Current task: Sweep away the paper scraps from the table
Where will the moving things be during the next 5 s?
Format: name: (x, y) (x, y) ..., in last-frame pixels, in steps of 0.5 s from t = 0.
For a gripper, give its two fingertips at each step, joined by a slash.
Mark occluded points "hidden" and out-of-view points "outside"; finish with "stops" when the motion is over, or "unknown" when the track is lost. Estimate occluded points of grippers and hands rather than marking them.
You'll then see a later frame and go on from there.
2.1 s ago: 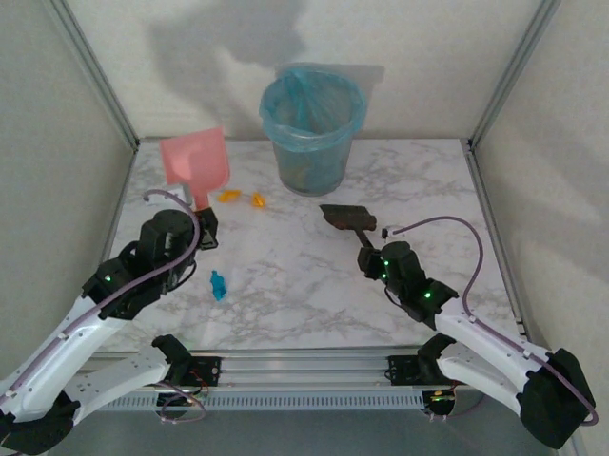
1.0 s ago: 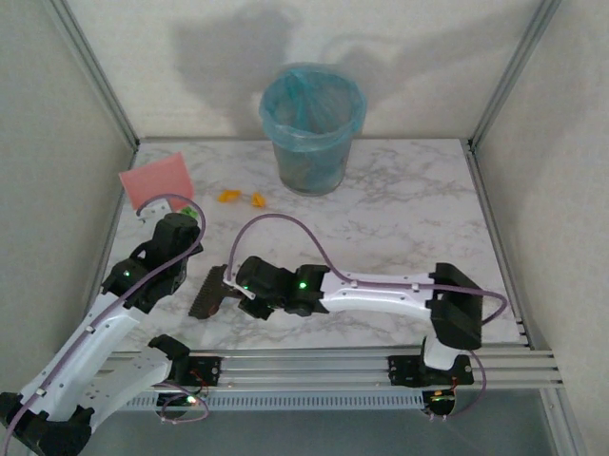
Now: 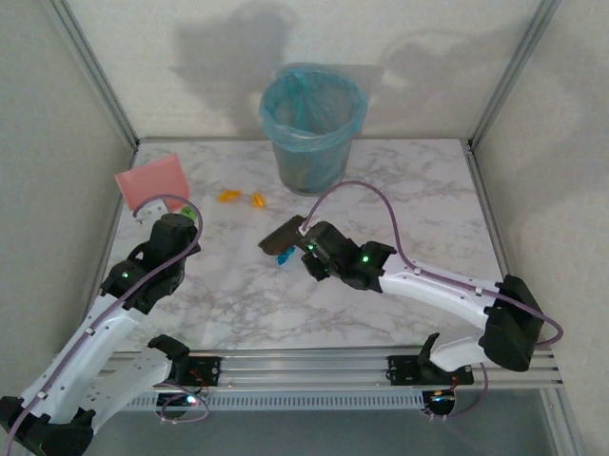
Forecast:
pink dustpan: (154, 184) (154, 184) (154, 184) (154, 184) (154, 184) (159, 184) (206, 180) (265, 210) (288, 272) (277, 283) (270, 285)
brown hand brush: (286, 237) (235, 215) (200, 207) (207, 232) (250, 247) (289, 237) (327, 215) (346, 209) (345, 212) (327, 224) (313, 232)
green paper scrap: (188, 214) hidden hidden hidden hidden (270, 243) stops
robot's left gripper: (169, 230)/(176, 227) (168, 230)/(175, 227) (168, 230)/(175, 227) (168, 230)/(175, 227) (168, 229)/(175, 226) (171, 228)/(177, 225) (199, 213)/(205, 211) (255, 250)/(262, 250) (265, 302)/(271, 303) (253, 319)/(260, 321) (251, 317)/(257, 319)
robot's right gripper: (309, 257)/(318, 252) (252, 224)/(261, 220) (211, 221)/(219, 217) (230, 246)/(237, 239) (278, 265)/(285, 258) (318, 261)/(326, 255) (349, 250)/(359, 247) (360, 245)/(370, 244) (358, 246)/(367, 246) (337, 254)/(346, 252) (333, 255)/(342, 253)

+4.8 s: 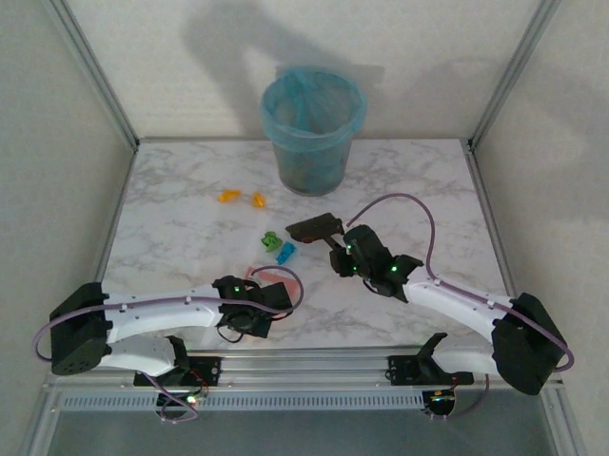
pink dustpan: (270, 289) (269, 282) (266, 279) (263, 276) (259, 276) (256, 276) stops
brown hand brush: (317, 230) (308, 235) (307, 239) (307, 243) (306, 240) (304, 232) (291, 225) (277, 233) (281, 243) (287, 235) (280, 227)
blue paper scrap: (285, 253) (283, 255) (279, 258) (276, 261) hidden hidden hidden hidden hidden hidden hidden
green paper scrap: (271, 241) (270, 241) (266, 243) (261, 245) (260, 245) (260, 245) (259, 246) (254, 250) (249, 251) (254, 245) (247, 235)
robot's left gripper: (251, 321)/(257, 323) (253, 311)/(259, 313) (253, 305)/(259, 306) (251, 302)/(257, 303) (247, 302)/(254, 303) (243, 302)/(250, 303) stops
robot's right gripper: (335, 254)/(344, 252) (328, 259)/(337, 256) (324, 266)/(333, 262) (330, 264)/(339, 260) (320, 273)/(329, 267) (332, 250)/(342, 247) (307, 241)/(317, 238) (295, 248)/(304, 244) (306, 263)/(315, 259) (312, 249)/(322, 246) (297, 239)/(306, 236)

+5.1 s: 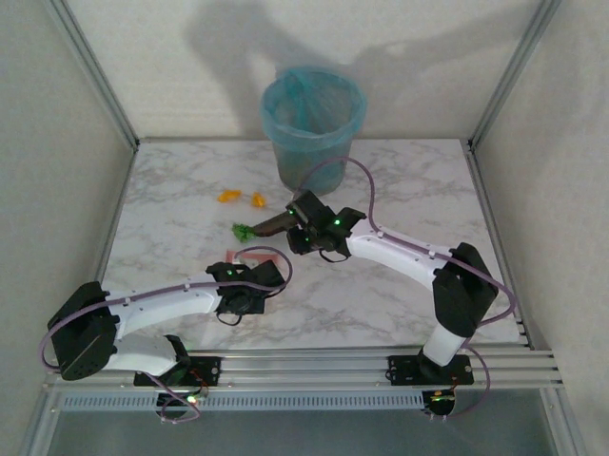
pink dustpan: (251, 274) (246, 273) (242, 273) stops
brown hand brush: (278, 225) (270, 223) (263, 220) (261, 225) (265, 232) (265, 236) (254, 229) (250, 229) (257, 240) (265, 237) (266, 235)
green paper scrap: (244, 232) (242, 235) (240, 237) (232, 240) (224, 242) (223, 242) (222, 242) (220, 244) (219, 248) (230, 249) (230, 249)
robot's right gripper: (295, 240)/(305, 238) (302, 244)/(312, 241) (282, 229)/(291, 226) (276, 235)/(285, 231) (286, 250)/(295, 246) (290, 249)/(299, 245) (272, 236)/(282, 233) (268, 243)/(277, 240) (279, 257)/(288, 253) (292, 252)/(301, 248) (288, 247)/(297, 244)

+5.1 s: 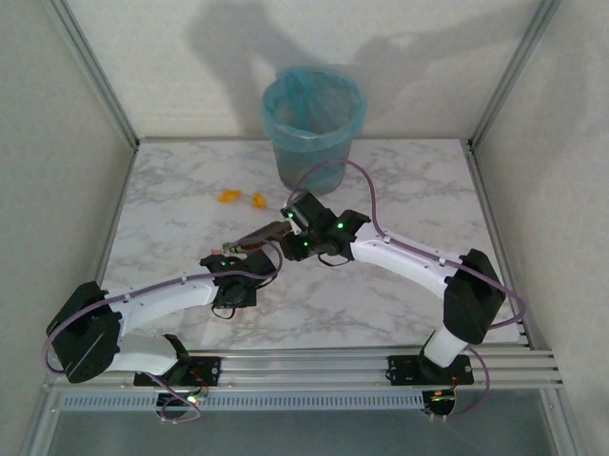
pink dustpan: (238, 271) (242, 266) (247, 256) (254, 238) (265, 220) (301, 187) (328, 168) (342, 154) (356, 140) (366, 151) (373, 158)
brown hand brush: (265, 235) (265, 231) (283, 223) (317, 214) (348, 211) (354, 212) (355, 214) (354, 214) (353, 215) (356, 215) (359, 216)
blue paper scrap: hidden (257, 257) (264, 250) (272, 238) (280, 222) (301, 194) hidden hidden (356, 141) (366, 152) (372, 159)
green paper scrap: (230, 249) (231, 246) (248, 238) (258, 228) (265, 216) hidden hidden hidden (344, 144) hidden hidden
robot's left gripper: (232, 296)/(239, 295) (238, 291)/(245, 290) (243, 283)/(250, 282) (250, 271)/(256, 271) (260, 255)/(267, 255) (294, 222)/(301, 221) (320, 202)/(328, 202) (343, 176)/(350, 175) (346, 171)/(352, 169) (355, 186)/(362, 186) (360, 193)/(368, 193)
robot's right gripper: (287, 247)/(296, 244) (286, 243)/(295, 240) (305, 242)/(314, 238) (336, 239)/(346, 237) (360, 242)/(370, 242) (360, 244)/(370, 245) (361, 246)/(371, 246) (360, 246)/(370, 246) (360, 246)/(370, 247) (360, 246)/(370, 247) (366, 250)/(376, 251)

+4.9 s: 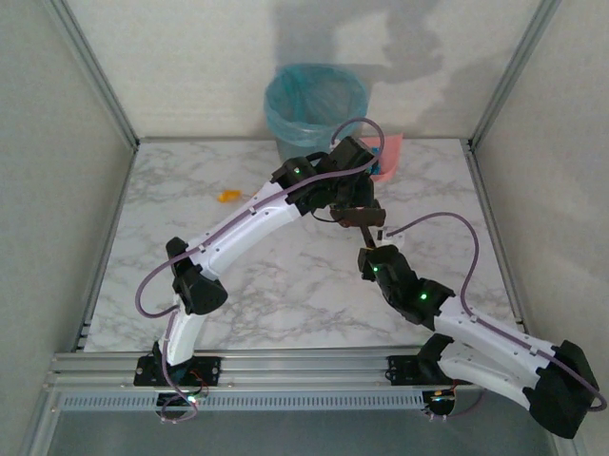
pink dustpan: (375, 161) (366, 148) (357, 135) (351, 123) (347, 112) (344, 101) (337, 87) (332, 80) (321, 77) (277, 118) (225, 195)
brown hand brush: (359, 216) (359, 216) (359, 217) (358, 218) (358, 219) (357, 219) (357, 219) (357, 219) (357, 219) (357, 217) (335, 208)
blue paper scrap: (374, 162) (366, 149) (357, 137) (349, 126) (340, 118) (331, 110) hidden hidden hidden hidden hidden
robot's left gripper: (360, 193)/(367, 192) (364, 192)/(371, 192) (359, 181)/(366, 181) (332, 145)/(339, 144) (333, 105)/(337, 100) (344, 113)/(346, 108) (332, 114)/(333, 108) (330, 111)/(329, 106) (337, 114)/(338, 109) (263, 172)/(267, 170) (223, 246)/(228, 244)

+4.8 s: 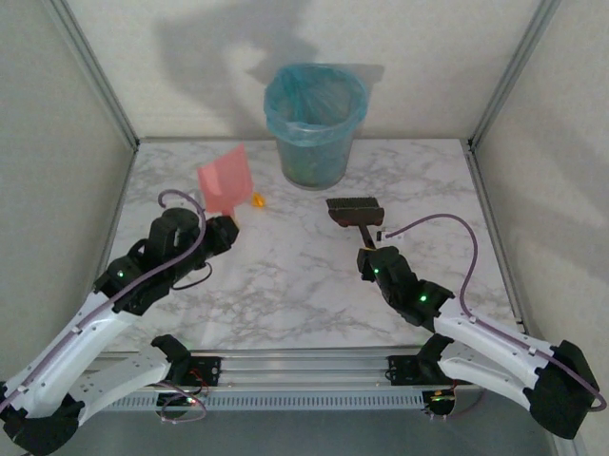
pink dustpan: (226, 180) (223, 216) (225, 244) (235, 261) (237, 265) (242, 264) (256, 263) (277, 260) stops
brown hand brush: (357, 215) (303, 197) (262, 184) (241, 178) (241, 198) (264, 223) (302, 225) (334, 218) (332, 231) (325, 234) (322, 229)
orange paper scrap: hidden hidden (229, 196) (229, 196) (234, 208) (244, 227) hidden (280, 236) (277, 237) (266, 239) (266, 239)
orange paper scrap: (258, 199) (258, 199) (258, 199) (258, 199) hidden (282, 226) (300, 238) (300, 236) (294, 237) (279, 240) (278, 239)
robot's left gripper: (228, 224)/(233, 221) (224, 268)/(230, 266) (224, 281)/(230, 278) (233, 292)/(238, 290) (234, 294)/(240, 292) (238, 291)/(244, 290) (250, 292)/(256, 291) (264, 288)/(270, 289) (268, 284)/(274, 285) stops
robot's right gripper: (364, 250)/(374, 250) (337, 240)/(347, 238) (272, 204)/(282, 201) (258, 191)/(267, 189) (259, 211)/(267, 208) (281, 241)/(290, 238) (322, 252)/(331, 250) (358, 244)/(369, 243) (347, 250)/(358, 248) (338, 269)/(347, 266) (339, 247)/(350, 244)

